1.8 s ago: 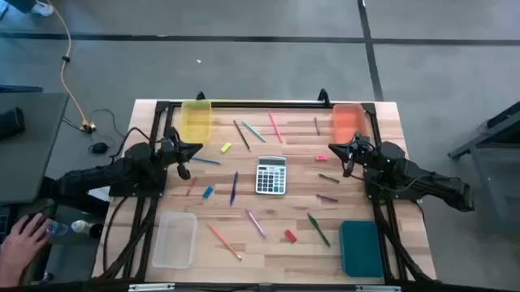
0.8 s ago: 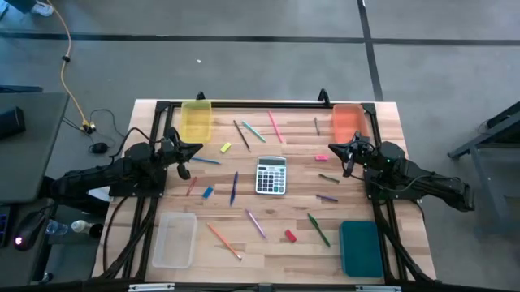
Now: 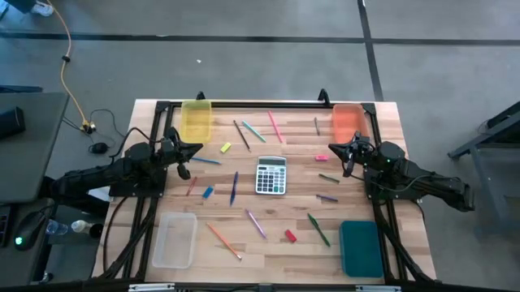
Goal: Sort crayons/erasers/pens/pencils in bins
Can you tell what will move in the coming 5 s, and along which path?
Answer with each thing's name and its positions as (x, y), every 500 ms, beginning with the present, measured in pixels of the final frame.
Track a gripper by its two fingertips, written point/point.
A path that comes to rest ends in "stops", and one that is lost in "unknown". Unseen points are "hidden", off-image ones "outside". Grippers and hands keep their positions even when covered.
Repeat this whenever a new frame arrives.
robot's left gripper: (203, 145)/(203, 145) (201, 143)/(202, 143) (205, 142)/(205, 142) (211, 142)/(211, 142) (219, 151)/(219, 151) (220, 163)/(220, 163) (230, 174)/(232, 176) (230, 183)/(236, 188) (233, 187)/(236, 190) (232, 190)/(233, 191) (229, 183)/(229, 183)

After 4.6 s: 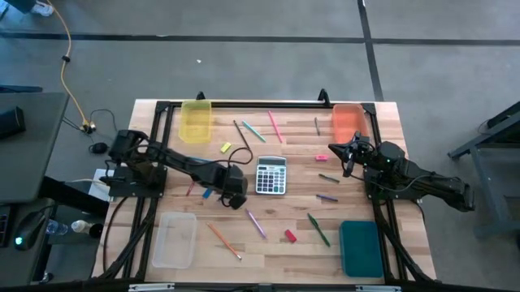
dark blue pen: hidden hidden hidden (247, 179) (253, 183) (260, 179) (271, 175) (274, 169) (274, 166) (274, 167) hidden
robot's left gripper: (230, 190)/(230, 191) (230, 180)/(231, 180) (240, 177)/(240, 178) (248, 176)/(248, 177) (255, 182)/(255, 183) (262, 179)/(262, 179) (272, 175)/(272, 176) (274, 169)/(274, 170) stops
robot's right gripper: (328, 146)/(328, 146) (328, 146)/(328, 146) (328, 146)/(328, 146) (328, 146)/(328, 146) (328, 146)/(328, 146) (329, 144)/(329, 144) (326, 150)/(326, 150) (316, 162)/(315, 156) (298, 165)/(298, 156) (274, 169)/(274, 160) (265, 167)/(265, 163)

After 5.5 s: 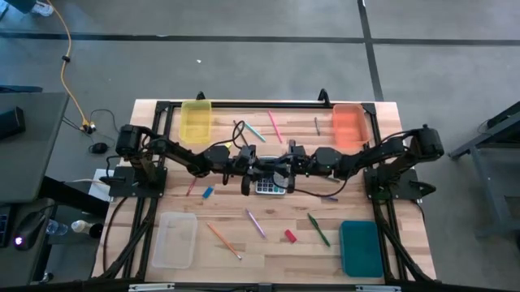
robot's left gripper: (274, 170)/(274, 173) (271, 165)/(270, 173) (264, 166)/(264, 168) (258, 167)/(258, 167) (258, 167)/(258, 167) (258, 167)/(258, 167) (258, 167)/(258, 167) (258, 167)/(258, 167) (258, 172)/(258, 172) (258, 172)/(258, 172) (257, 167)/(257, 167)
robot's right gripper: (265, 164)/(265, 163) (278, 150)/(279, 149) (316, 114)/(317, 113) (341, 110)/(342, 110) (343, 119)/(343, 119) (341, 120)/(343, 119) (341, 121)/(345, 119) (341, 110)/(341, 109) (323, 127)/(323, 127) (314, 138)/(314, 138) (301, 145)/(301, 145)

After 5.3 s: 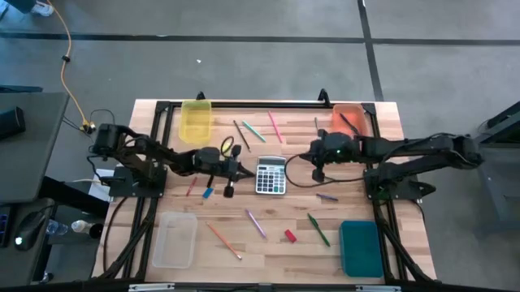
robot's left gripper: (255, 177)/(255, 177) (253, 195)/(253, 195) (252, 196)/(252, 196) stops
robot's right gripper: (301, 158)/(301, 158) (319, 168)/(319, 168) (321, 165)/(321, 159) (321, 162)/(322, 155) (322, 164)/(323, 160) (322, 163)/(323, 160) (319, 175)/(320, 172) (328, 204)/(329, 200) (353, 233)/(354, 229) (356, 238)/(357, 234) (356, 238)/(357, 235)

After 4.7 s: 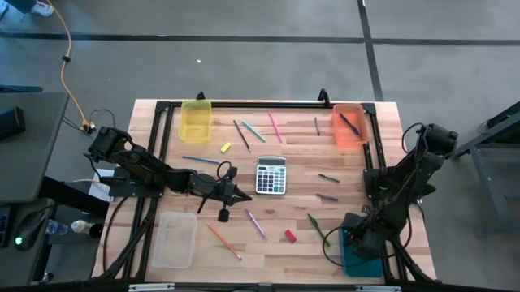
robot's left gripper: (252, 200)/(252, 200) (252, 200)/(252, 200) (252, 200)/(252, 200) (252, 200)/(252, 200) (252, 197)/(252, 197) (252, 196)/(252, 196) (253, 190)/(253, 190) (237, 173)/(237, 173) (217, 158)/(217, 158) (216, 160)/(215, 165) (218, 161)/(217, 165)
robot's right gripper: (355, 238)/(356, 235) (355, 237)/(356, 234) (352, 236)/(353, 232) (357, 240)/(358, 234) (350, 245)/(350, 244) (321, 230)/(321, 230) (294, 217)/(294, 217) (290, 190)/(290, 190) stops

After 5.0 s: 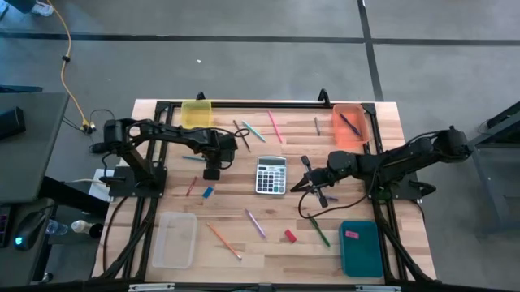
light blue pencil: (201, 160) (201, 162) (210, 161) (216, 159) (216, 159) (216, 159) (217, 161) (217, 164) (218, 167) (217, 172) (219, 172)
robot's left gripper: (218, 161)/(217, 165) (218, 165)/(218, 166) (218, 167)/(218, 167) (224, 167)/(224, 167) (221, 155)/(221, 157) (219, 152)/(221, 158) (218, 157)/(219, 160) (219, 167)/(219, 169) (218, 166)/(219, 171) (219, 172)/(219, 172) (220, 173)/(220, 173)

